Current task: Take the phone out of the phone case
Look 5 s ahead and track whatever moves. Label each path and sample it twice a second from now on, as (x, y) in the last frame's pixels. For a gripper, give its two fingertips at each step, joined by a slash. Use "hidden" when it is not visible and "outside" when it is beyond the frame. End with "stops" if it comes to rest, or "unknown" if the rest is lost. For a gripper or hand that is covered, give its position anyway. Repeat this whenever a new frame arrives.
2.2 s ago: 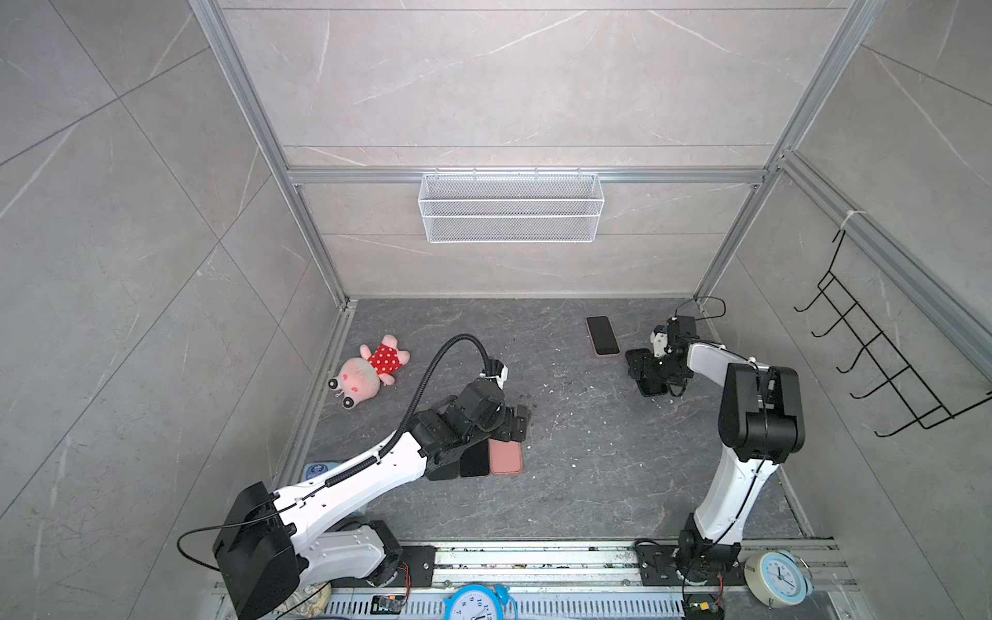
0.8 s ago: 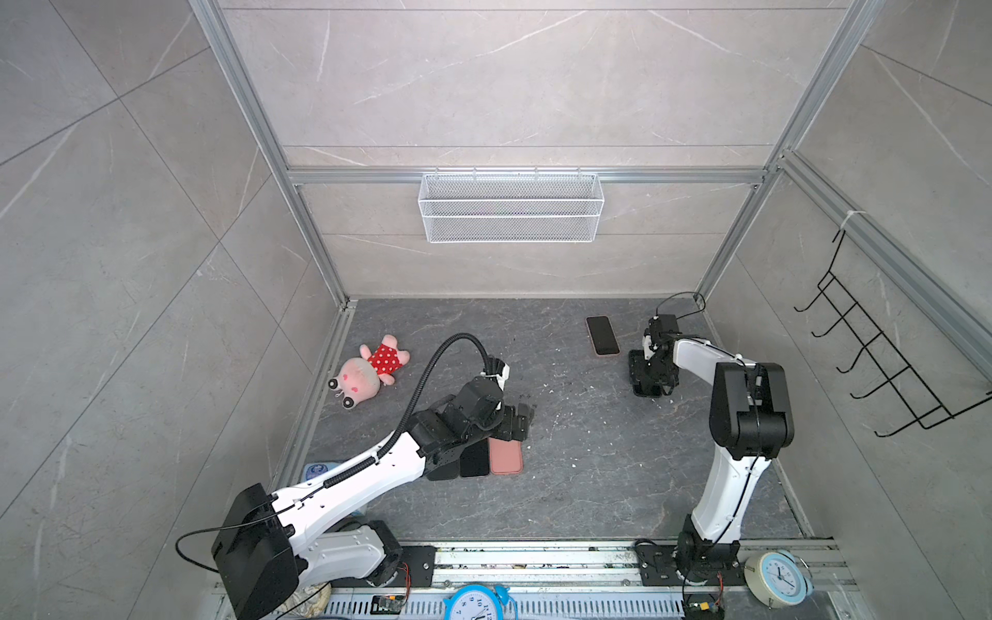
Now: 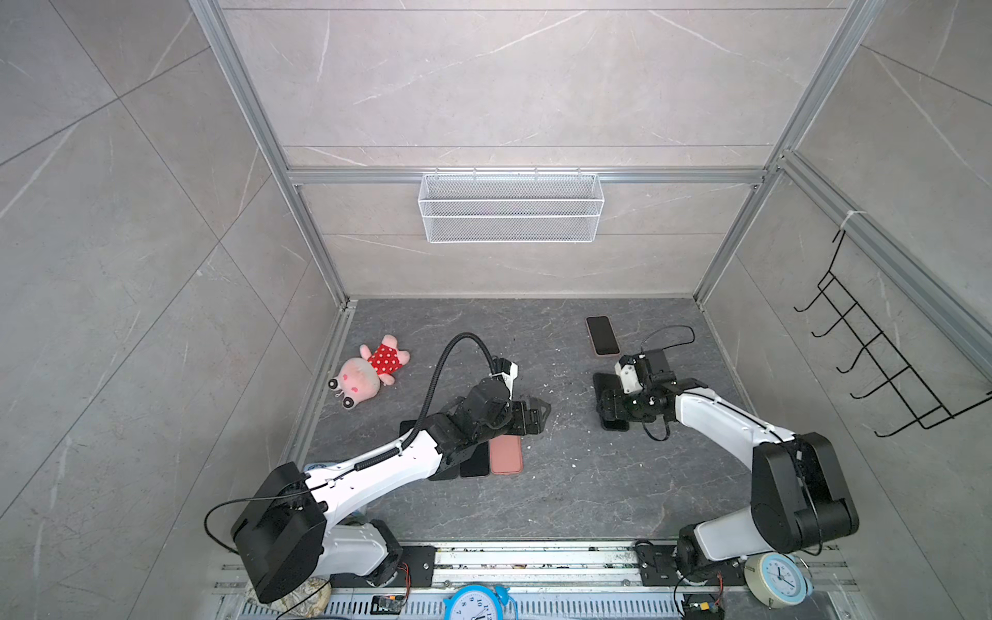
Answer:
black phone: (611, 401) (574, 419) (559, 426) (555, 424) (527, 394) (528, 372) (528, 369) (527, 367) (527, 365) (526, 369) (530, 376)
black phone case: (611, 401) (574, 419) (559, 426) (555, 424) (527, 394) (528, 372) (528, 369) (527, 367) (527, 365) (526, 369) (530, 376)
robot's left gripper: (515, 407)/(549, 408) (528, 410)/(554, 405) (540, 408)/(550, 405) (544, 409)/(547, 407) (510, 378)/(512, 377) (508, 358)/(509, 357) (507, 355)/(508, 353) (506, 357)/(507, 355) stops
robot's right gripper: (599, 409)/(624, 410) (560, 430)/(582, 426) (548, 440)/(569, 432) (547, 439)/(568, 432) (551, 414)/(568, 410) (549, 404)/(554, 404) (539, 406)/(542, 406) (535, 404)/(536, 404) (534, 400)/(534, 400) (530, 408)/(531, 408) (536, 412)/(537, 410)

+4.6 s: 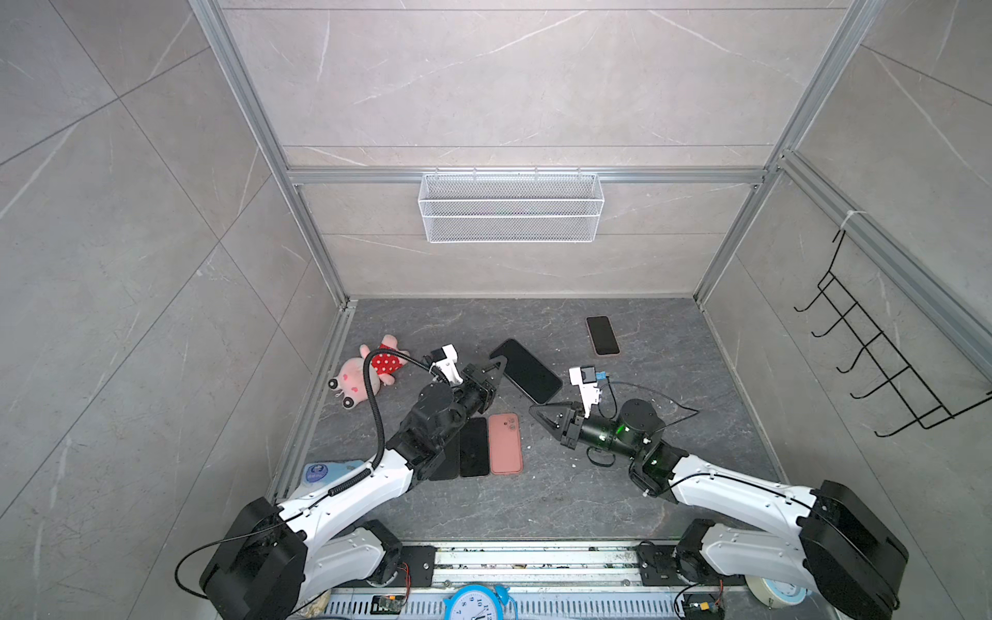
black phone: (525, 370) (532, 378) (529, 386) (527, 393) (525, 397) (525, 398) (524, 397) (525, 396) (523, 388) (529, 392) (531, 387)
black phone case: (525, 370) (532, 378) (529, 386) (527, 393) (525, 397) (525, 398) (524, 397) (525, 396) (523, 388) (529, 392) (531, 387)
robot's left gripper: (506, 362)/(506, 359) (510, 365)/(511, 362) (508, 342)/(509, 341) (519, 370)/(520, 372) (520, 373)/(521, 375) (520, 374)/(521, 376) (521, 372)/(522, 374) (522, 370)/(523, 372) (525, 359)/(526, 360) stops
robot's right gripper: (530, 410)/(531, 409) (539, 414)/(545, 410) (558, 444)/(571, 424) (543, 444)/(550, 424) (540, 448)/(545, 427) (535, 442)/(538, 429) (533, 438)/(534, 432) (530, 438)/(531, 433) (527, 431)/(527, 426) (541, 421)/(544, 411) (551, 425)/(557, 413)

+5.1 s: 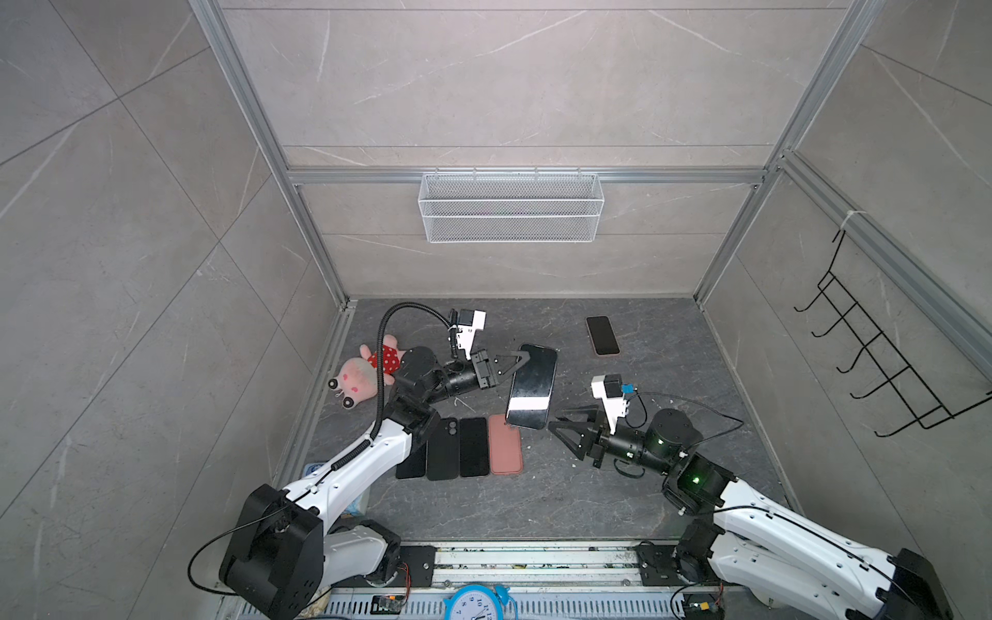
black phone: (532, 386) (530, 387) (531, 391) (540, 400) (553, 416) (555, 428) (552, 435) (548, 440) (544, 445) stops
black phone case: (532, 386) (530, 387) (531, 391) (540, 400) (554, 416) (561, 425) (566, 429) (570, 432) (575, 435) (581, 437) (587, 438)
robot's left gripper: (527, 356)/(528, 355) (526, 355)/(526, 354) (528, 364)/(528, 363) (522, 377)/(533, 371) (530, 405)/(556, 415) (537, 435)/(560, 461) (541, 433)/(553, 446) (550, 443)/(553, 446) (537, 442)/(540, 445) (541, 436)/(544, 439) (545, 445)/(547, 448)
robot's right gripper: (549, 425)/(555, 414) (537, 425)/(542, 416) (534, 421)/(536, 417) (544, 425)/(545, 424) (557, 439)/(558, 439) (558, 445)/(559, 445) (556, 446)/(556, 446) (558, 450)/(559, 450) (575, 459)/(576, 459) (594, 455)/(595, 456) (599, 460)/(600, 460)

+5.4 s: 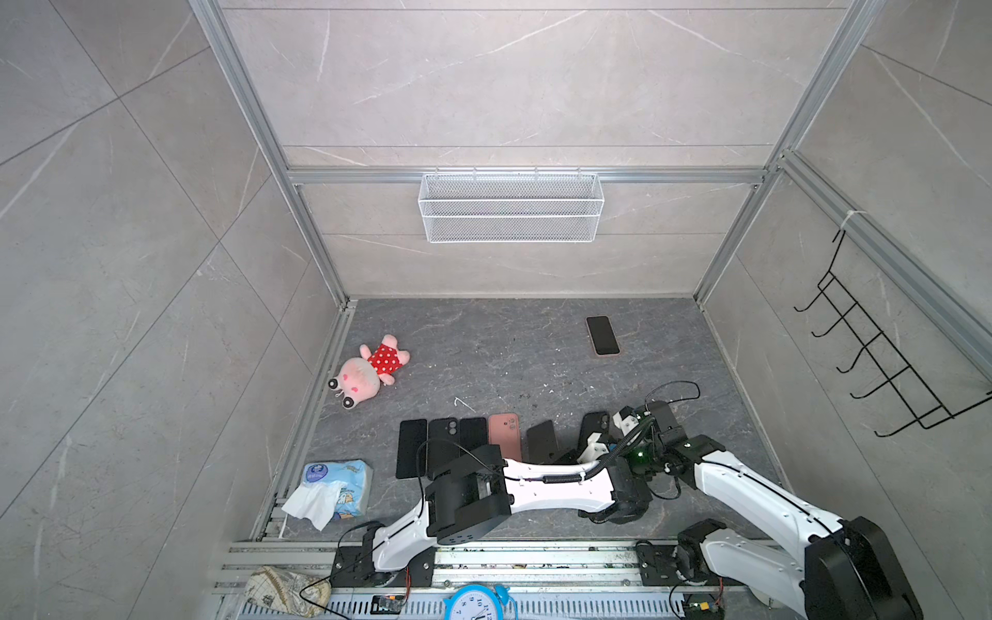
black phone case: (592, 439) (591, 445) (589, 446) (580, 443) (577, 440) (573, 440) (564, 440) stops
robot's left gripper: (547, 454)/(549, 457) (546, 457)/(550, 464) (541, 457)/(551, 472) (531, 456)/(548, 478) (530, 448)/(551, 470) (519, 446)/(547, 466) (481, 438)/(518, 453) (469, 433)/(508, 444) (474, 425)/(511, 431) (494, 422)/(529, 431) (494, 419)/(529, 428)
robot's right gripper: (598, 465)/(600, 465) (598, 472)/(599, 472) (596, 475)/(597, 475) (589, 470)/(590, 470) (585, 465)/(586, 466) (585, 465)/(586, 465) (572, 462)/(573, 463) (563, 453)/(589, 451) (588, 377)/(626, 377) (588, 334)/(622, 333) (585, 342)/(616, 340)

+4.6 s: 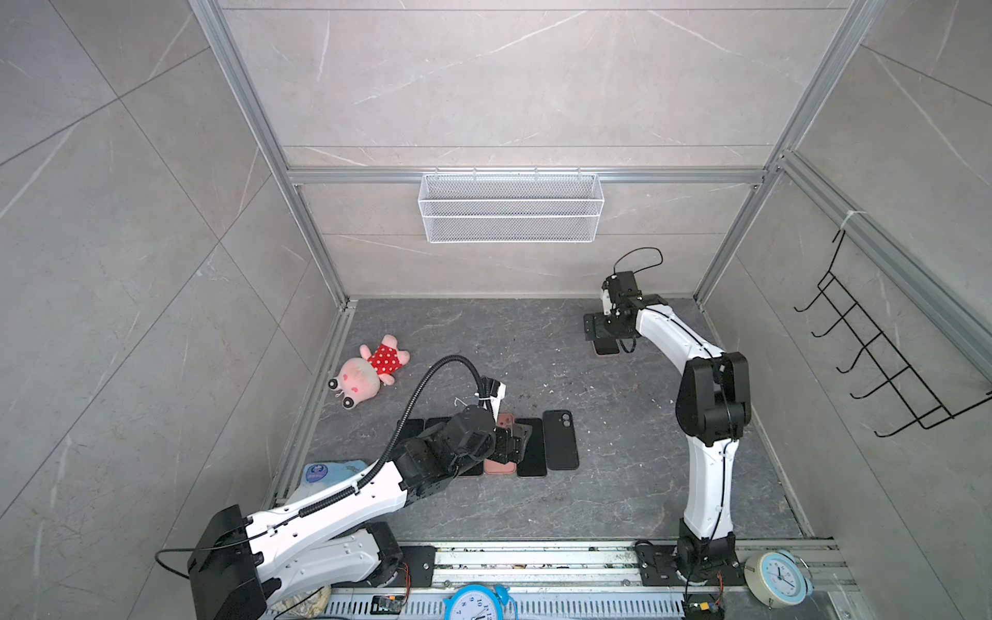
phone in pale pink case: (603, 335) (603, 335) (603, 335) (602, 336) (600, 351) (592, 374) (578, 383) (564, 392) (553, 381) (544, 358) (553, 356)
robot's left gripper: (495, 421)/(530, 430) (493, 419)/(528, 427) (493, 419)/(527, 426) (491, 417)/(525, 424) (497, 398)/(527, 397) (532, 386)/(554, 376) (541, 390)/(558, 378) (549, 385)/(553, 381) (543, 386)/(545, 384) (528, 349)/(529, 347) (539, 347)/(540, 346)
robot's right gripper: (587, 332)/(620, 330) (586, 342)/(617, 339) (589, 348)/(620, 344) (591, 348)/(615, 345) (591, 365)/(614, 365) (583, 392)/(606, 392) (561, 406)/(581, 403) (555, 408)/(575, 404) (558, 411)/(577, 410) (568, 398)/(574, 404) (558, 390)/(557, 393)

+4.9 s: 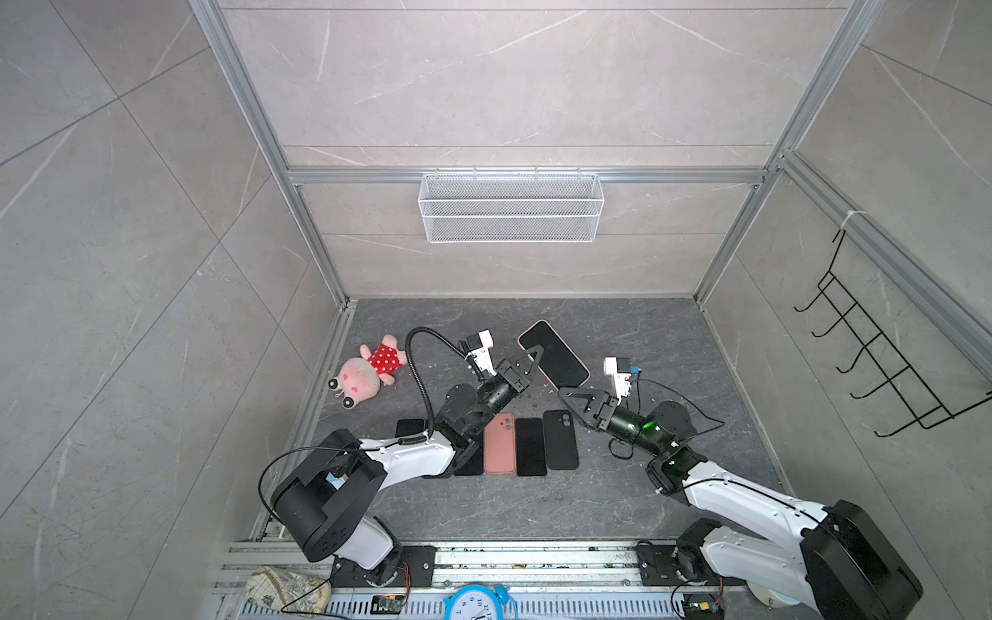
phone in pale pink case: (553, 357) (552, 353) (551, 352) (546, 357) (543, 362) (545, 365) (534, 359) (519, 356) (525, 378) (530, 391) (530, 392)
robot's left gripper: (540, 348)/(541, 347) (538, 346)/(539, 345) (537, 345)/(538, 343) (532, 351)/(533, 349) (529, 359)/(530, 356) (532, 357)/(533, 354) (524, 357)/(525, 354) (520, 352)/(522, 353) (524, 376)/(526, 378) stops
robot's right gripper: (559, 391)/(558, 394) (557, 390)/(556, 391) (557, 389)/(556, 389) (552, 393)/(552, 393) (550, 397)/(551, 396) (551, 399)/(553, 397) (554, 409)/(562, 399) (555, 422)/(563, 407) (549, 439)/(553, 423) (539, 444)/(542, 427) (538, 434)/(540, 423)

